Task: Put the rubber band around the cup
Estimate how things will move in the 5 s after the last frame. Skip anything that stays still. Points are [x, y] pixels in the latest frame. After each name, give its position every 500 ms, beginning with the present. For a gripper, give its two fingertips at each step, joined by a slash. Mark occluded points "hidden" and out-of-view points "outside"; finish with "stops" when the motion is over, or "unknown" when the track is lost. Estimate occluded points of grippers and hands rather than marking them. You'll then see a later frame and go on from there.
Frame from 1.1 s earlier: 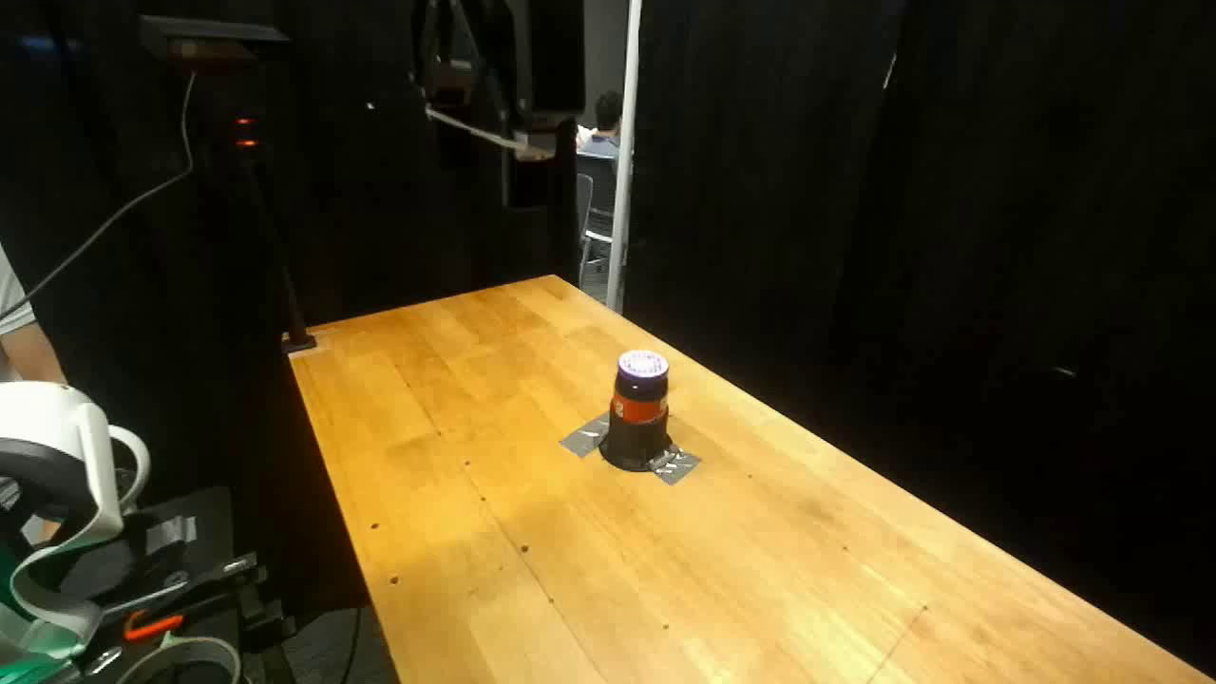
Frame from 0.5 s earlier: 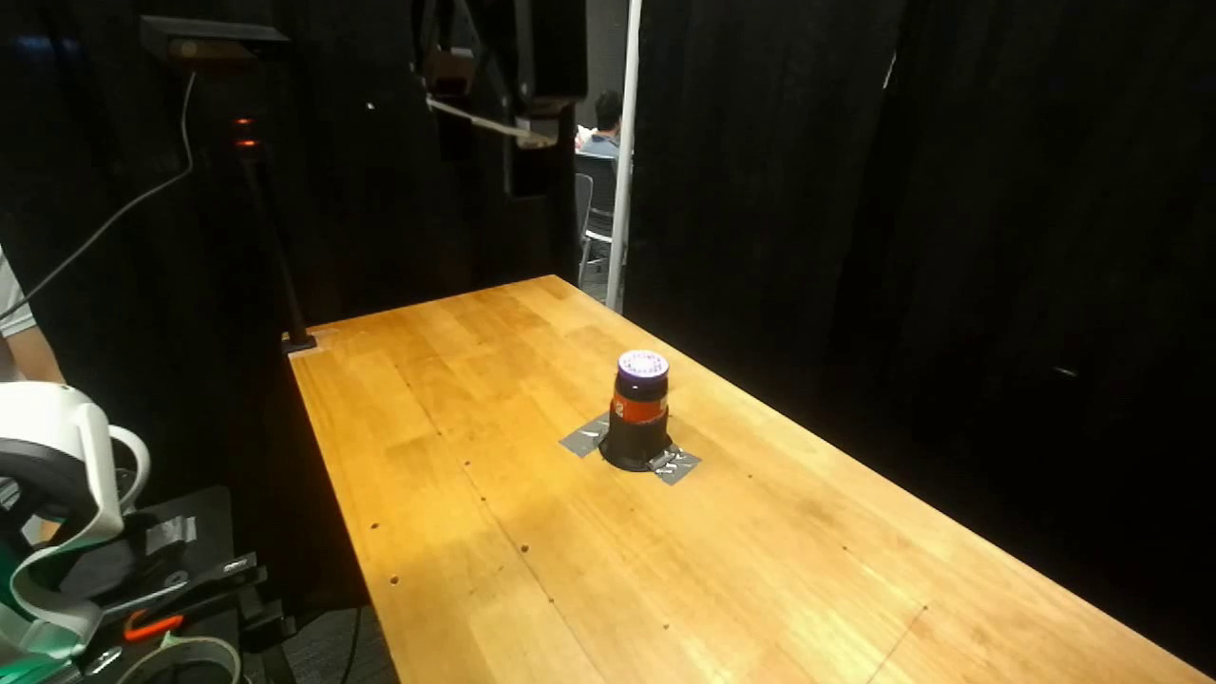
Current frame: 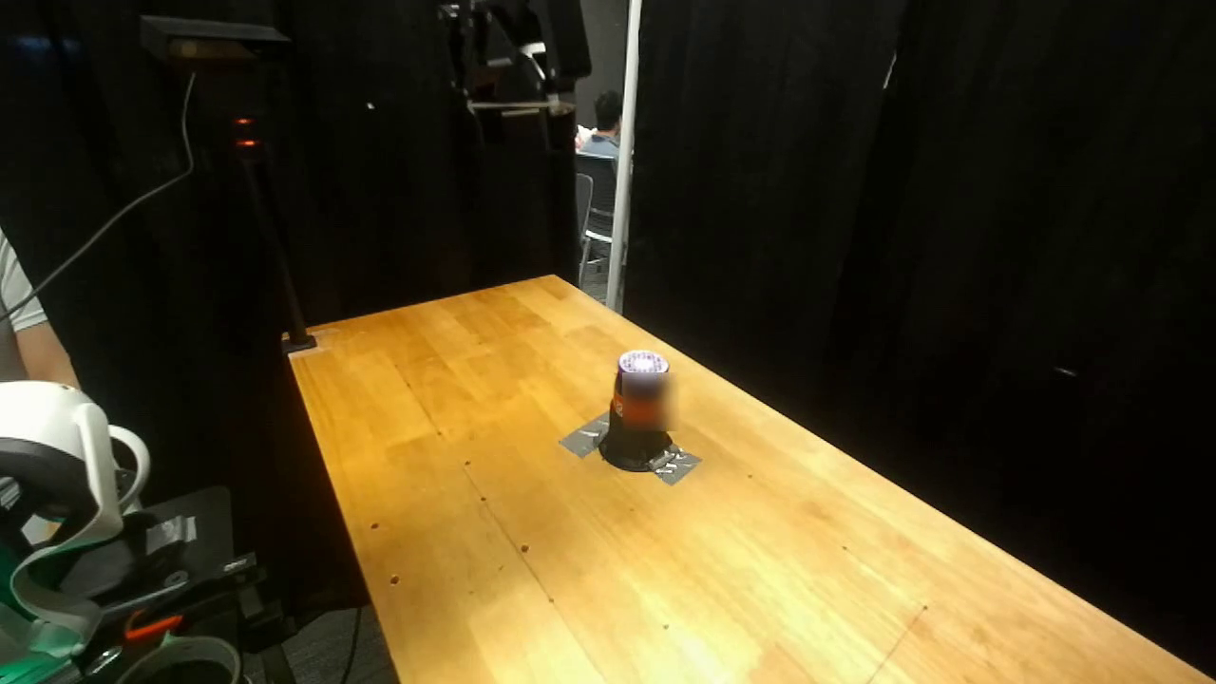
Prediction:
rubber band: [521, 108] [625, 193] [677, 282] [684, 340] [674, 365] [663, 379] [655, 385] [644, 388] [634, 392] [629, 391] [631, 382]
gripper: [566, 150]/[503, 147] [666, 218]/[616, 217] [710, 310]/[666, 296] [711, 365]/[672, 342] [696, 390]/[664, 360] [685, 400]/[657, 367] [674, 407]/[649, 372] [658, 401]/[634, 367] [620, 431]/[598, 394] [606, 419]/[591, 396] [591, 387]/[589, 385]

